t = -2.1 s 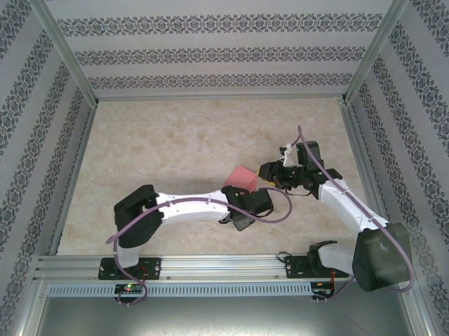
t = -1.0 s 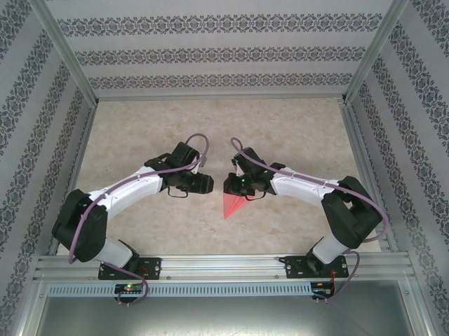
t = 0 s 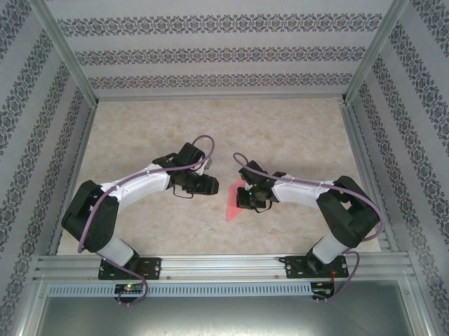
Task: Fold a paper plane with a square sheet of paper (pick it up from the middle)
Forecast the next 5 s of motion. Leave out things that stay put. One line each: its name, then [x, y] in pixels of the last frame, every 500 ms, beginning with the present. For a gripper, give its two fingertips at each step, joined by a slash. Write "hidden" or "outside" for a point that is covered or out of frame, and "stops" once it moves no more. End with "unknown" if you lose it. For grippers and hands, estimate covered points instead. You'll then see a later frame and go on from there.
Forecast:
robot's left gripper: [205, 190]/[216, 191] [219, 195]/[229, 194] [224, 197]/[231, 196] [230, 196]/[233, 195] [232, 196]/[233, 196] [232, 197]/[233, 197] [232, 196]/[236, 196] [233, 198]/[235, 198] [229, 197]/[234, 198] [229, 202]/[231, 202] [230, 201]/[232, 202]

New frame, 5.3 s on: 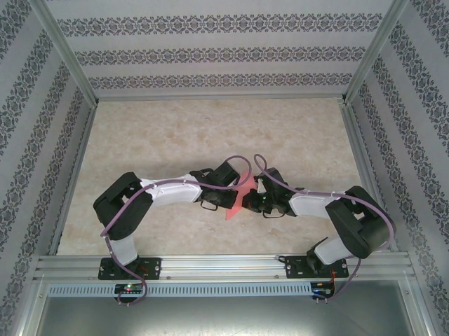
pink folded paper: [242, 193] [245, 194] [246, 193] [248, 193] [248, 193] [249, 193] [250, 192] stops
robot's left gripper: [230, 201]/[232, 202] [238, 203]/[239, 203] [241, 203]/[242, 204] [242, 203]/[244, 204] [239, 205]/[241, 205] [242, 205]/[244, 205] [242, 205]/[244, 205] [244, 205]/[247, 206] stops
robot's right gripper: [243, 204]/[243, 204] [243, 203]/[243, 203] [243, 203]/[243, 203] [245, 203]/[245, 203] [245, 203]/[245, 203] [246, 203]/[246, 203] [246, 203]/[246, 203] [249, 203]/[249, 203] [253, 194]/[256, 197] stops

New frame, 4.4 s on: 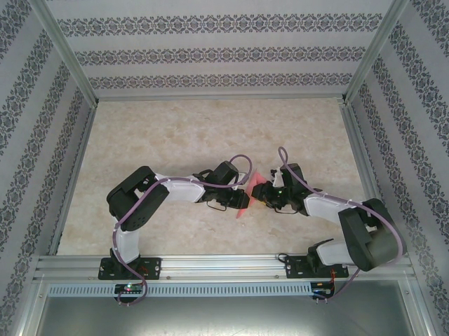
robot's left gripper: [245, 205]/[248, 205] [245, 205]/[248, 205] [244, 205]/[249, 206] [241, 207]/[245, 208] [240, 211]/[243, 212] [240, 214]/[242, 215] [240, 215]/[241, 216] [241, 216]/[242, 217] [240, 216]/[243, 218] [241, 213]/[244, 215] [244, 210]/[245, 211]

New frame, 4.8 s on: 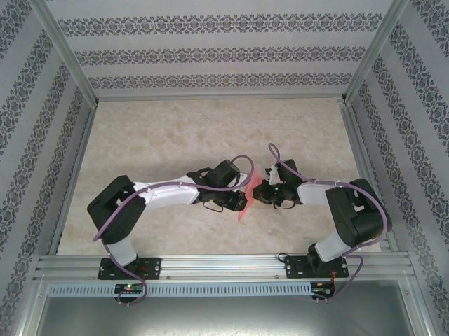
robot's left gripper: [243, 205]/[245, 206] [243, 214]/[245, 214] [244, 216]/[245, 217] [243, 217]/[244, 218] [238, 225]/[239, 226] [243, 209]/[244, 209] stops
robot's right gripper: [253, 197]/[253, 197] [253, 196]/[253, 196] [253, 196]/[253, 196] [253, 196]/[253, 196] [254, 196]/[254, 196] [254, 196]/[254, 196] [254, 196]/[254, 196] [256, 196]/[258, 197] [265, 191]/[267, 192] [251, 190]/[251, 190] [252, 191]/[252, 191]

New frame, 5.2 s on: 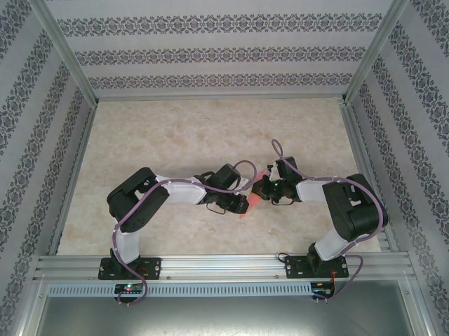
robot's left gripper: [246, 210]/[247, 210] [250, 201]/[252, 201] [250, 199]/[251, 200] [248, 200]/[249, 201] [246, 202]/[247, 203] stops
robot's right gripper: [252, 191]/[252, 191] [252, 191]/[252, 191] [252, 191]/[252, 191] [257, 189]/[257, 189] [267, 180]/[267, 180] [264, 173]/[264, 173] [249, 190]/[249, 190] [251, 189]/[251, 189] [252, 185]/[252, 185] [259, 174]/[259, 174] [267, 163]/[267, 163]

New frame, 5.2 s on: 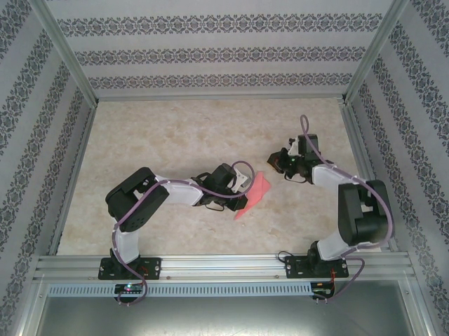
pink folded paper: [255, 192] [252, 196] [251, 197] [250, 198] [249, 199] [247, 199] [246, 199] [244, 199] [246, 198] stops
robot's left gripper: [245, 204]/[246, 205] [244, 205]/[246, 206] [243, 206]/[245, 207] [237, 205]/[244, 209] [234, 204]/[243, 210] [229, 206]/[236, 212] [233, 208]/[235, 209] [234, 206]/[235, 206] stops
robot's right gripper: [267, 162]/[267, 162] [251, 184]/[251, 184] [261, 172]/[261, 172] [265, 168]/[269, 171] [265, 175]/[271, 180] [265, 180]/[272, 185] [261, 188]/[268, 194] [247, 195]/[256, 203] [242, 199]/[252, 208] [240, 197]/[247, 204] [240, 198]/[247, 206]

